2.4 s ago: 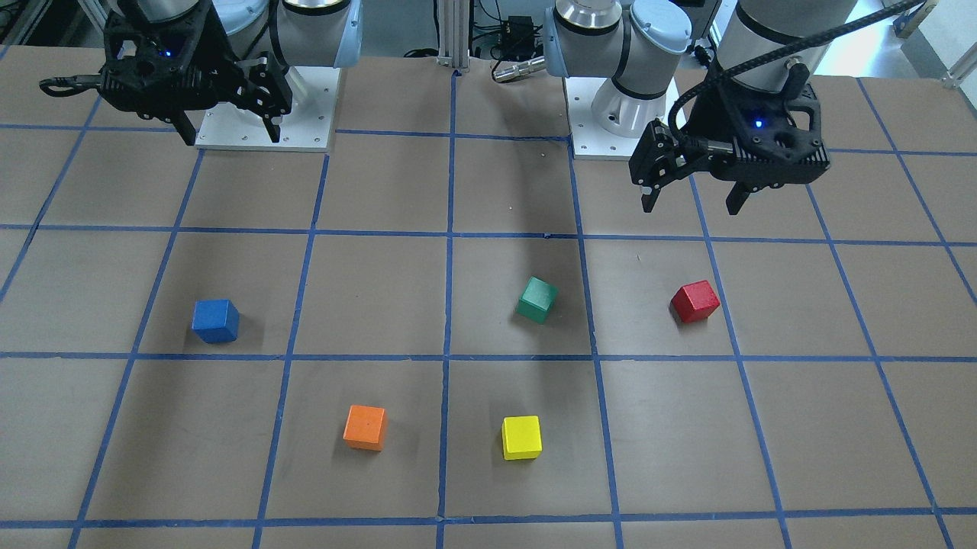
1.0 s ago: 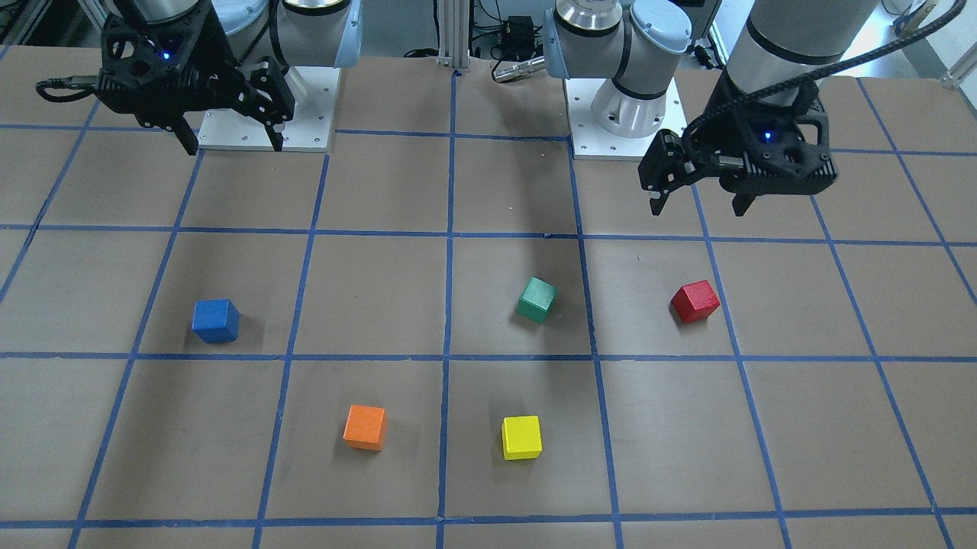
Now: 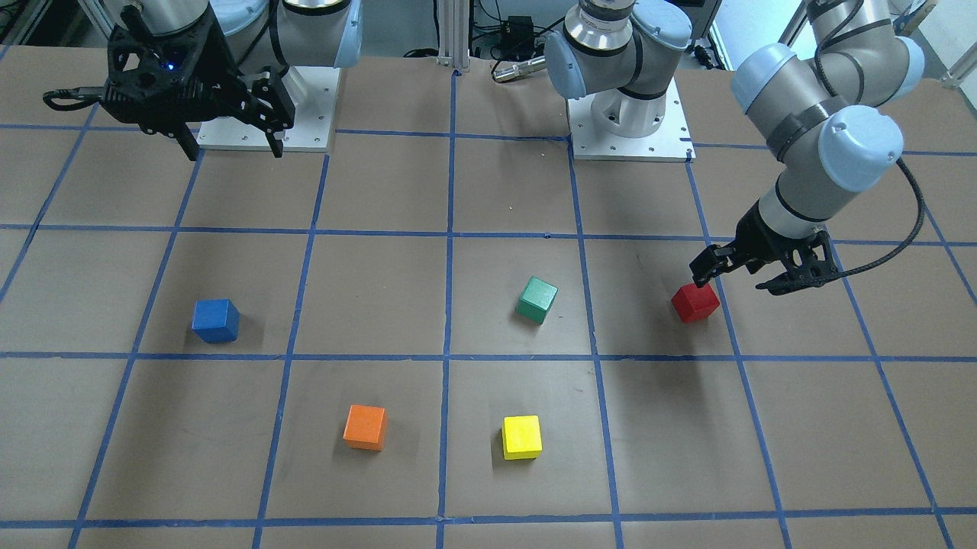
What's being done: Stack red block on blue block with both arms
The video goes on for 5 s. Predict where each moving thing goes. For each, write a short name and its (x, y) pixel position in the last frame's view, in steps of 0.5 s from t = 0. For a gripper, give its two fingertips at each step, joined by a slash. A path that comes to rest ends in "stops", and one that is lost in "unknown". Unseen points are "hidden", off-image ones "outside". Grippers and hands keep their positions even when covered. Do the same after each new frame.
red block: (695, 302) (695, 303) (696, 303) (670, 304) (616, 305) (510, 299) (482, 308) (444, 339) (442, 342) stops
robot's left gripper: (745, 268)/(698, 280) (721, 281)/(676, 290) (713, 295)/(672, 303) (701, 299)/(674, 303) (639, 302)/(606, 300) (530, 294)/(496, 292) (484, 312)/(451, 309) (462, 332)/(430, 330) (476, 342)/(421, 336) (570, 321)/(502, 316) (688, 208)/(611, 201)
robot's right gripper: (277, 154)/(199, 157) (278, 153)/(201, 155) (283, 144)/(208, 147) (288, 151)/(215, 154) (282, 160)/(208, 162) (262, 162)/(187, 161) (252, 159)/(177, 157) (255, 155)/(180, 154) (256, 157)/(180, 156) (266, 186)/(192, 186) (334, 262)/(264, 262)

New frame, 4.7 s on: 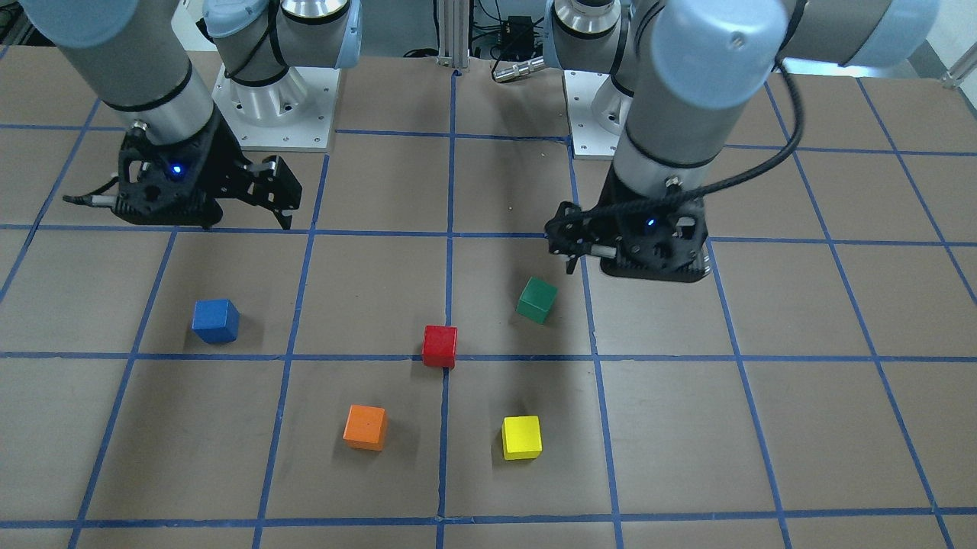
red block: (440, 346) (440, 346) (440, 346) (440, 346) (440, 346) (440, 346) (440, 346) (418, 335) (367, 317) (257, 298) (197, 294)
robot's left gripper: (642, 274)/(569, 267) (695, 170)/(618, 162) (696, 201)/(621, 195) stops
robot's right gripper: (286, 222)/(214, 222) (380, 293)/(312, 294) (441, 312)/(378, 310) (459, 324)/(401, 321) (464, 334)/(408, 332) (464, 337)/(409, 336) (461, 339)/(412, 338) (451, 339)/(418, 338) (392, 306)/(353, 300) (268, 285)/(226, 280) (200, 284)/(160, 284)

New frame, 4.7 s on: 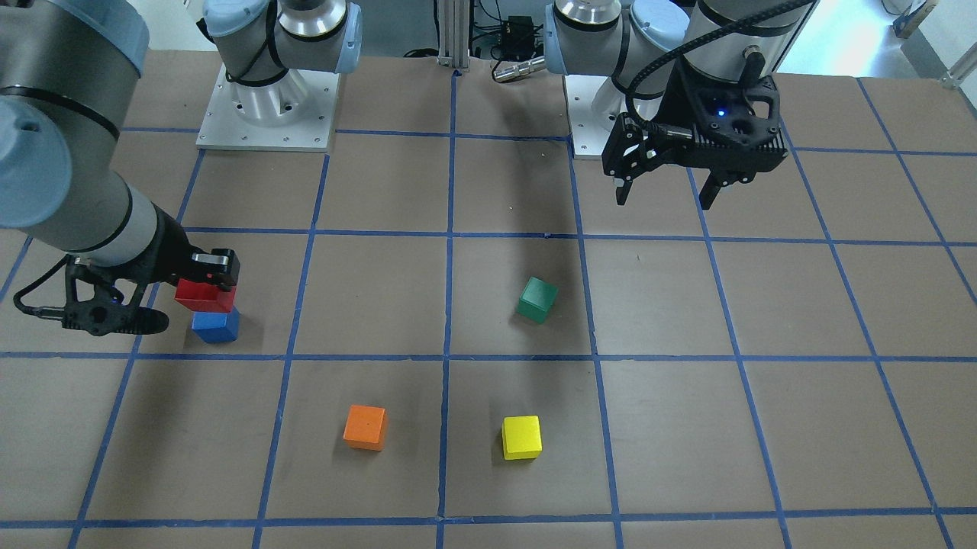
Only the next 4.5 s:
red block: (205, 290) (190, 298) (183, 303) (192, 302) (200, 303) stops
robot's right gripper: (229, 284)/(187, 281) (191, 288)/(152, 289) (208, 296)/(171, 299) (216, 293)/(180, 297) (217, 295)/(181, 299) (220, 298)/(184, 301) (221, 300)/(179, 304) (216, 280)/(153, 284) (204, 214)/(129, 213) (265, 192)/(187, 192)

